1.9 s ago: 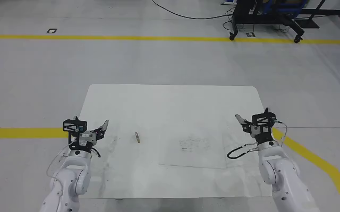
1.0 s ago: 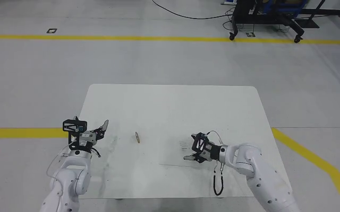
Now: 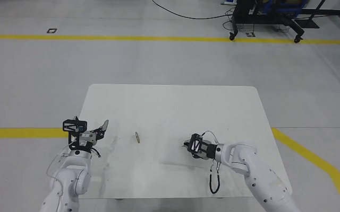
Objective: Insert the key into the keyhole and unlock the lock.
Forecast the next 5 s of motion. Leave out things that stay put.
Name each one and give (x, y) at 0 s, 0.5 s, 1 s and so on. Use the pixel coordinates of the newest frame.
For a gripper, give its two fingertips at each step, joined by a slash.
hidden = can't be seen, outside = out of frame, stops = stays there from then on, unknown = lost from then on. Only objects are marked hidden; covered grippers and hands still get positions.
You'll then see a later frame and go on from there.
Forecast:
small silver key: (184, 146) (187, 144) (189, 142) (189, 142) (189, 142) (185, 141) (178, 141) (174, 143) (175, 140) (178, 137) (180, 134)
robot's left gripper: (80, 116)/(114, 120) (80, 116)/(114, 120) (95, 105)/(128, 116) (157, 106)/(175, 133) (150, 105)/(168, 129) (148, 103)/(168, 127) (146, 102)/(168, 125) (151, 105)/(168, 123) (173, 115)/(178, 138) (180, 121)/(184, 144) (186, 128)/(187, 138)
robot's right gripper: (185, 147)/(185, 147) (190, 143)/(190, 142) (190, 143)/(190, 142) (190, 143)/(190, 142) (190, 143)/(190, 142) (184, 142)/(184, 142) (184, 140)/(184, 140) (179, 144)/(179, 143) (180, 141)/(180, 141) (182, 138)/(182, 138) (185, 135)/(185, 135)

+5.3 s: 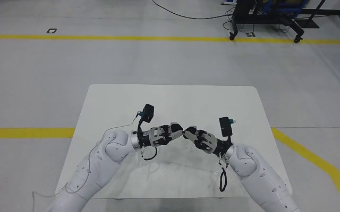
small silver key: (182, 132) (182, 132) (182, 131) (180, 133) (178, 135) (178, 138) (178, 137) (178, 136) (181, 135) (193, 126) (200, 123)
robot's left gripper: (186, 132)/(186, 134) (186, 133)/(186, 134) (186, 133)/(186, 133) (176, 124)/(176, 124) (179, 128)/(179, 129) (180, 140)/(181, 140) (180, 138)/(180, 138) (181, 137)/(181, 137) (181, 138)/(181, 138) (156, 116)/(161, 143) (138, 106)/(153, 131)
robot's right gripper: (186, 133)/(186, 133) (187, 132)/(187, 132) (186, 132)/(186, 131) (188, 146)/(191, 124) (184, 151)/(189, 126) (186, 150)/(189, 132) (182, 142)/(184, 132) (181, 140)/(181, 135) (182, 139)/(182, 138) (207, 126)/(207, 125) (216, 123)/(216, 123)

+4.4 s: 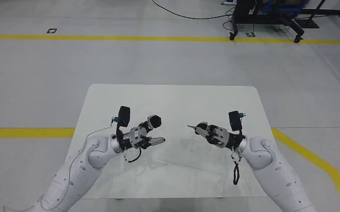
small silver key: (192, 127) (199, 124) (205, 121) (211, 119) (211, 119) (211, 119) (211, 119) (211, 119) (211, 119) (199, 124) (192, 125)
brass padlock: hidden hidden hidden (138, 137) (138, 137) (140, 136) (144, 132) (150, 126) (164, 116) (165, 113) (166, 107)
robot's left gripper: (164, 119)/(167, 143) (146, 109)/(155, 135) (121, 124)/(145, 148) (127, 126)/(150, 144) (136, 130)/(146, 137) (141, 134)/(141, 134) (149, 124)/(149, 124) (152, 118)/(153, 118) (169, 112)/(169, 112) (167, 110)/(167, 110) (179, 105)/(179, 105)
robot's right gripper: (197, 130)/(197, 130) (216, 123)/(216, 123) (216, 123)/(216, 123) (216, 123)/(216, 123) (216, 123)/(216, 123) (216, 123)/(216, 123) (216, 123)/(216, 123) (216, 123)/(216, 123) (216, 123)/(216, 123) (206, 128)/(206, 128) (195, 130)/(195, 130)

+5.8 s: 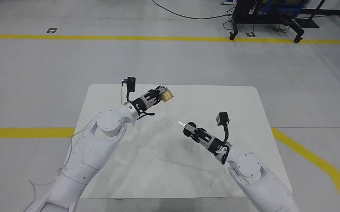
small silver key: (182, 124) (178, 117) (179, 113) (179, 111) (179, 110) (180, 110) (181, 109) (181, 108) (181, 107) (181, 109) (181, 110)
brass padlock: (166, 94) (172, 99) (172, 99) (173, 101) (174, 102) (176, 104) (177, 104) (177, 103) (177, 101) (178, 102) (178, 104)
robot's left gripper: (171, 91)/(171, 91) (176, 96)/(176, 96) (176, 96)/(176, 96) (178, 98)/(178, 98) (179, 100)/(179, 99) (180, 101)/(180, 101) (182, 104)/(182, 103) (181, 102)/(181, 102) (183, 98)/(183, 98) (184, 100)/(184, 100) (185, 101)/(185, 101)
robot's right gripper: (186, 127)/(186, 127) (183, 120)/(183, 120) (185, 115)/(185, 115) (183, 114)/(183, 114) (183, 113)/(183, 113) (183, 113)/(183, 113) (185, 111)/(185, 111) (188, 107)/(185, 118) (197, 109)/(181, 126) (186, 113)/(179, 122) (182, 113)/(181, 114)

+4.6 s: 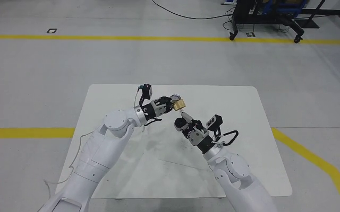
small silver key: (181, 110) (181, 110) (181, 111) (181, 111) (181, 110) (181, 110) (181, 110) (181, 110) (181, 110) (179, 113) (176, 117)
robot's right gripper: (186, 112)/(179, 121) (182, 113)/(182, 113) (183, 112)/(183, 113) (189, 114)/(188, 114) (202, 107)/(193, 114) (219, 106)/(197, 118) (175, 131)/(197, 110) (174, 124)/(189, 111) (180, 114)/(187, 109) (186, 111)/(186, 111) (189, 113)/(191, 113)

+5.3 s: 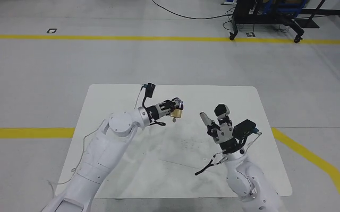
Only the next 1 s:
small silver key: (174, 119) (189, 146) (193, 156)
brass padlock: (176, 110) (188, 138) (191, 148)
robot's left gripper: (187, 104)/(187, 104) (191, 145)/(192, 145) (191, 143)/(193, 144)
robot's right gripper: (203, 115)/(223, 107) (254, 115)/(279, 111) (254, 115)/(279, 111)

